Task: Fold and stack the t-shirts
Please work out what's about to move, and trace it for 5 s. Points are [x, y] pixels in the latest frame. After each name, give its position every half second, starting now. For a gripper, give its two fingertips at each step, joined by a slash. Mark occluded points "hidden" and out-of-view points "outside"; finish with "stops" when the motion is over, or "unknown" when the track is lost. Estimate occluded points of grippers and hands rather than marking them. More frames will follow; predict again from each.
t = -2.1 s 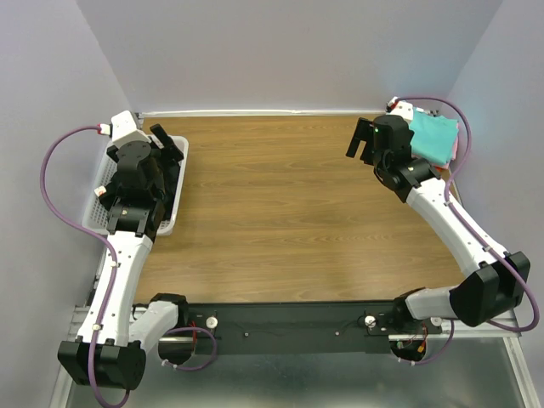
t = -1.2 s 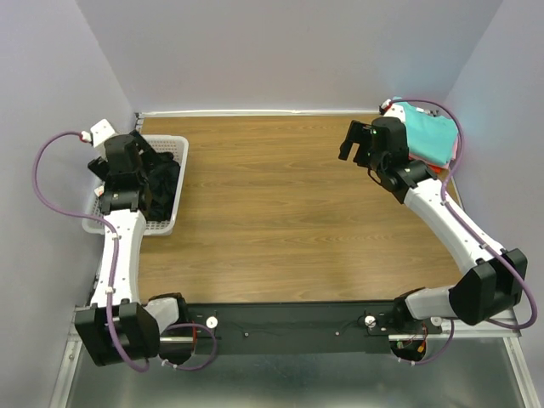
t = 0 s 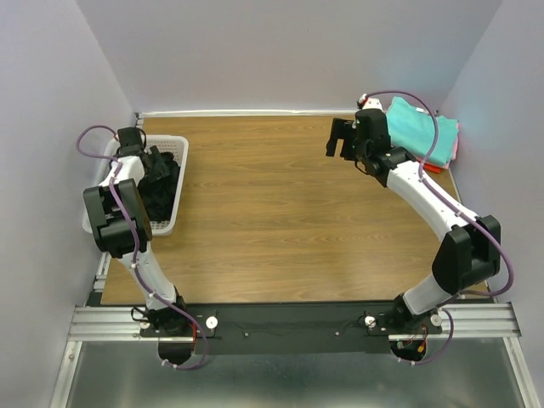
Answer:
black t-shirt: [149, 187] [148, 180] [161, 142] [204, 108] [289, 185] [289, 185] [289, 185] [289, 185] [289, 184] [295, 159] [300, 149]
robot's left gripper: [141, 189]/[164, 177] [155, 183]/[155, 183] [128, 102]/[128, 102] [196, 37]/[196, 37] [233, 155]/[249, 152] [259, 179]/[276, 180] [268, 204]/[285, 206] [270, 205]/[281, 206] [272, 201]/[272, 201] [219, 119]/[219, 119] [218, 113]/[218, 113]
robot's right gripper: [328, 145]/[357, 147] [327, 143]/[356, 145] [326, 142]/[355, 144] [334, 137]/[363, 141] [350, 148]/[381, 154] [340, 177]/[368, 181] [346, 196]/[366, 201] [336, 213]/[351, 215] [345, 214]/[345, 214] [395, 131]/[395, 131] [423, 123]/[423, 123]

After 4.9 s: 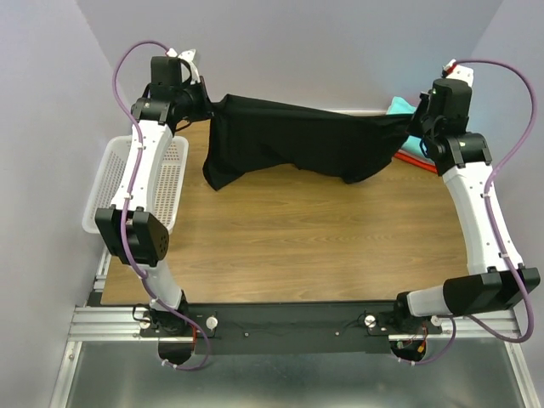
black t-shirt: [299, 140] [302, 172] [301, 185] [301, 185] [301, 185] [301, 185] [300, 179] [300, 149] [301, 133] [300, 171] [299, 185]
robot's left gripper: [215, 111]/[215, 111] [224, 152]/[229, 151] [234, 168]/[244, 167] [236, 184]/[250, 182] [238, 187]/[251, 185] [243, 190]/[252, 189] [248, 184]/[248, 184] [218, 69]/[218, 69] [213, 127]/[213, 127] [224, 217]/[224, 217] [225, 214]/[225, 214]
robot's right gripper: [418, 119]/[418, 119] [407, 144]/[407, 144] [382, 175]/[382, 175] [377, 176]/[377, 176] [376, 176]/[376, 176] [376, 176]/[376, 176] [377, 176]/[377, 176] [392, 104]/[392, 104] [401, 122]/[401, 122] [375, 212]/[398, 220] [373, 235]/[387, 239]

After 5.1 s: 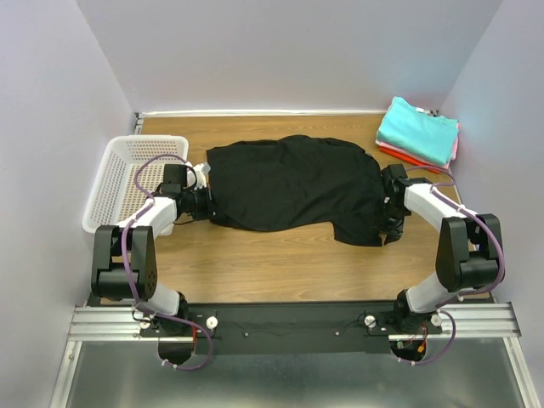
black t-shirt: [299, 185] [299, 185] [300, 184] [300, 184] [300, 182] [297, 167] [300, 120] [308, 109] [313, 139] [321, 134] [340, 81]
robot's left gripper: [225, 215]/[225, 215] [225, 214]/[225, 214] [221, 204]/[221, 204] [222, 203]/[222, 203] [222, 202]/[222, 202] [217, 168]/[217, 168] [207, 38]/[207, 38] [177, 48]/[177, 48] [196, 62]/[196, 62] [210, 58]/[210, 58] [188, 72]/[188, 72]
robot's right gripper: [373, 239]/[385, 243] [373, 242]/[382, 245] [372, 238]/[388, 244] [375, 238]/[388, 243] [378, 239]/[378, 239] [386, 180]/[386, 180] [398, 90]/[398, 90] [471, 25]/[471, 25] [457, 28]/[457, 28] [429, 39]/[429, 39] [487, 18]/[487, 18]

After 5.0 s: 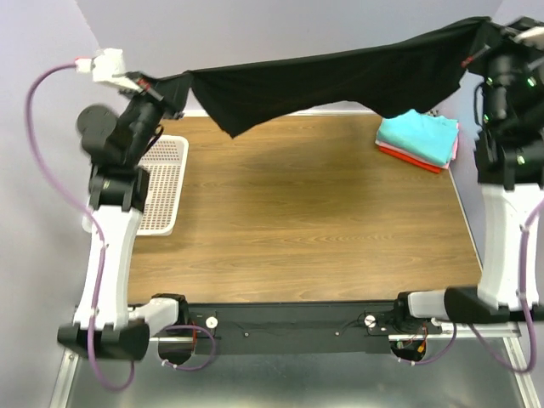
black t-shirt: [340, 81] [333, 135] [332, 180] [332, 213] [332, 213] [331, 213] [318, 203] [303, 187] [303, 187] [303, 186] [306, 177]
robot's left gripper: [188, 72]/[188, 72] [147, 89]/[147, 89] [205, 107]/[205, 107] [242, 126]/[256, 120] [264, 172]/[277, 168] [261, 184]/[275, 180] [250, 165]/[263, 162] [242, 148]/[255, 144] [236, 147]/[250, 144] [232, 178]/[246, 175] [238, 162]/[252, 158]
robot's right gripper: [487, 18]/[487, 18] [537, 9]/[537, 9] [413, 67]/[413, 67] [360, 110]/[385, 116] [357, 150]/[382, 156] [347, 168]/[369, 174] [336, 170]/[358, 175] [323, 157]/[344, 161] [330, 159]/[352, 161] [334, 175]/[358, 177] [338, 167]/[362, 169]

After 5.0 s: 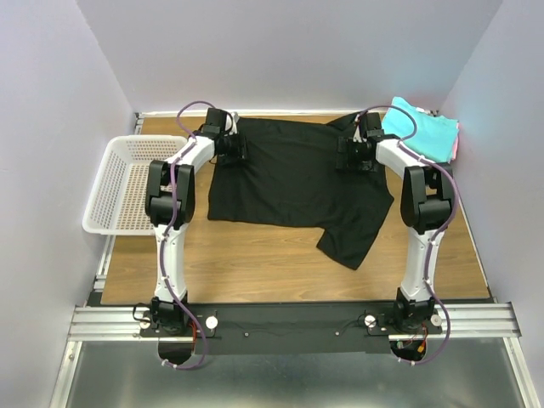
robot's left gripper: [238, 163]/[251, 160] [245, 150]/[258, 147] [219, 163]/[233, 160] [214, 203]/[222, 201] [215, 202]/[222, 200] [216, 210]/[223, 208] [220, 209]/[220, 209] [222, 206]/[222, 206] [220, 206]/[220, 206] [219, 209]/[219, 209] [218, 210]/[218, 210]
robot's right gripper: [337, 169]/[361, 170] [342, 158]/[366, 161] [338, 149]/[362, 152] [340, 154]/[363, 159] [342, 164]/[365, 169] [343, 168]/[367, 174] [351, 200]/[375, 207] [362, 248]/[379, 255] [360, 253]/[375, 260] [358, 252]/[369, 257] [363, 258]/[363, 258]

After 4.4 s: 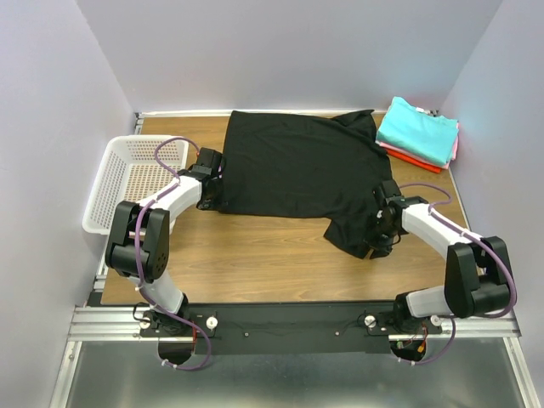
black t-shirt: [310, 170] [309, 177] [307, 185] [306, 190] [304, 182] [303, 175] [303, 171] stops
robot's left gripper: [219, 209]/[219, 209] [219, 210]/[219, 210] [213, 216]/[213, 216] [215, 227]/[215, 227] [220, 201]/[220, 201] [220, 179]/[220, 179] [215, 175]/[215, 175] [220, 170]/[220, 170] [210, 163]/[225, 158] [234, 180]/[249, 177] [232, 192]/[246, 189]
robot's right gripper: [359, 251]/[371, 257] [362, 257]/[362, 257] [370, 265]/[370, 265] [371, 250]/[371, 250] [369, 206]/[369, 206] [363, 170]/[363, 170] [366, 156]/[366, 156] [362, 155]/[362, 155] [352, 154]/[371, 157] [344, 180]/[355, 183] [341, 181]/[351, 183]

